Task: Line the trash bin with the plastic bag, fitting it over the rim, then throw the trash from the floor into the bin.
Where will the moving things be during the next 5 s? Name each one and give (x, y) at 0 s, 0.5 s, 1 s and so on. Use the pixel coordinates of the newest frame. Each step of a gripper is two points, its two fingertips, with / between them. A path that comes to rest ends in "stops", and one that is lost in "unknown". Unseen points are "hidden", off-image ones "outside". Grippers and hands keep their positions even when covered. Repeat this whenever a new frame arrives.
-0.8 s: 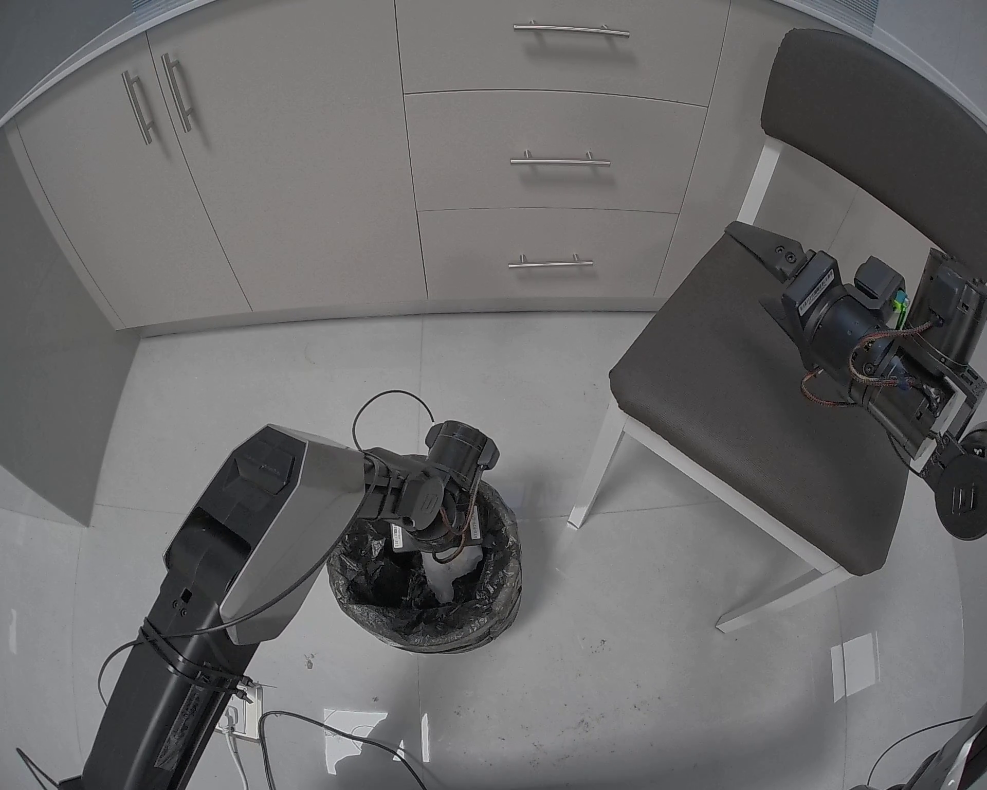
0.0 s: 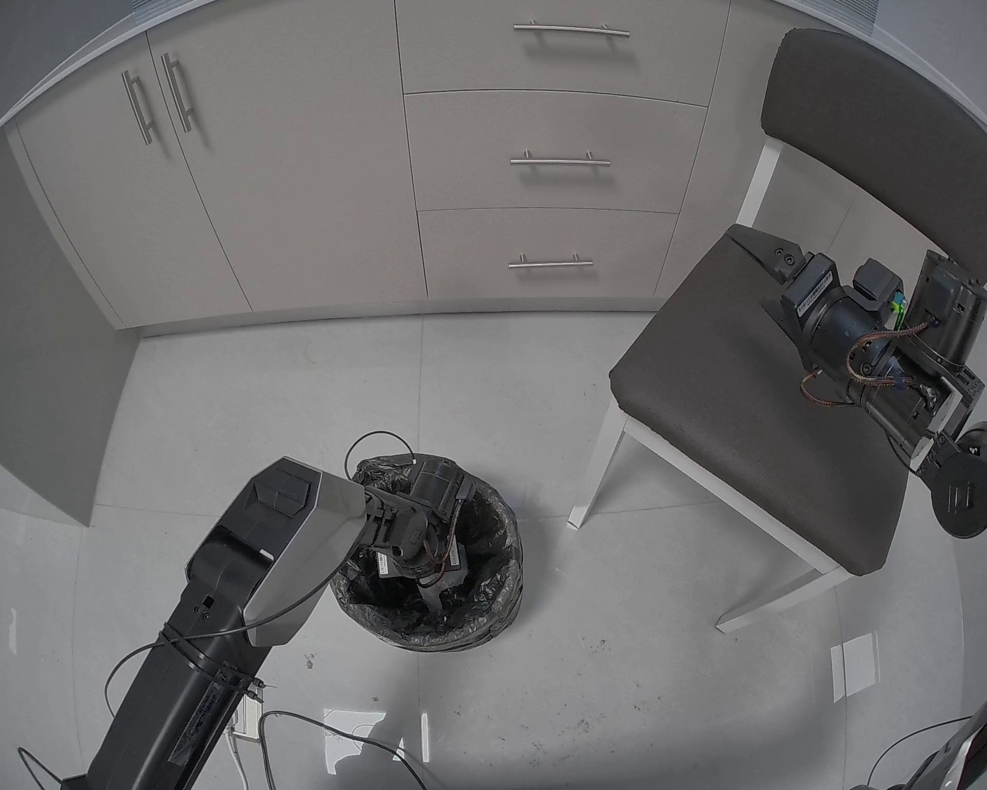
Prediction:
robot's left gripper: (422, 562)/(425, 561) (417, 579)/(420, 579) (422, 528)/(425, 527) (360, 409)/(364, 410) (67, 426)/(71, 427) outside outside outside (44, 670)/(47, 671) (94, 691)/(97, 693) (108, 697)/(111, 699)
robot's right gripper: (734, 228)/(766, 294) (732, 228)/(763, 293) (730, 229)/(761, 294) (734, 223)/(764, 289) (865, 194)/(890, 257) outside outside outside outside (979, 698)/outside (977, 692)/outside

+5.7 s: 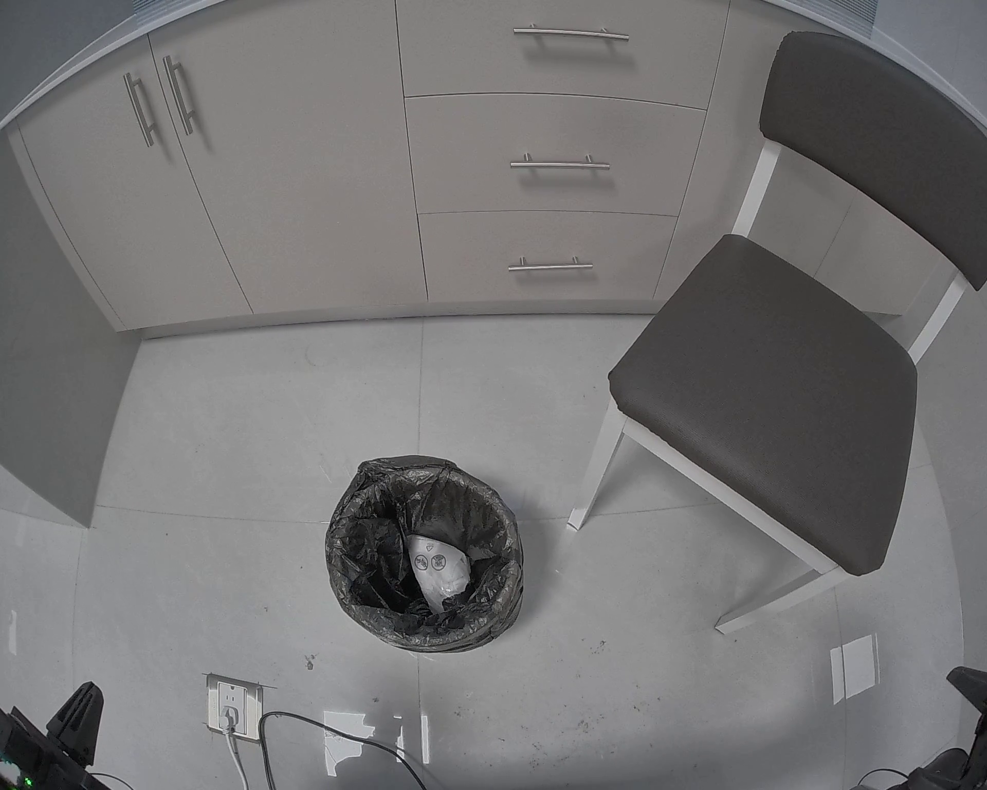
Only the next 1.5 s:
robot's left gripper: (95, 687)/(98, 689) (81, 681)/(84, 683) (73, 678)/(76, 680) (72, 678)/(76, 680)
robot's right gripper: (922, 763)/(956, 670) (898, 713)/(954, 643) (923, 670)/(977, 634) (921, 672)/(974, 635)

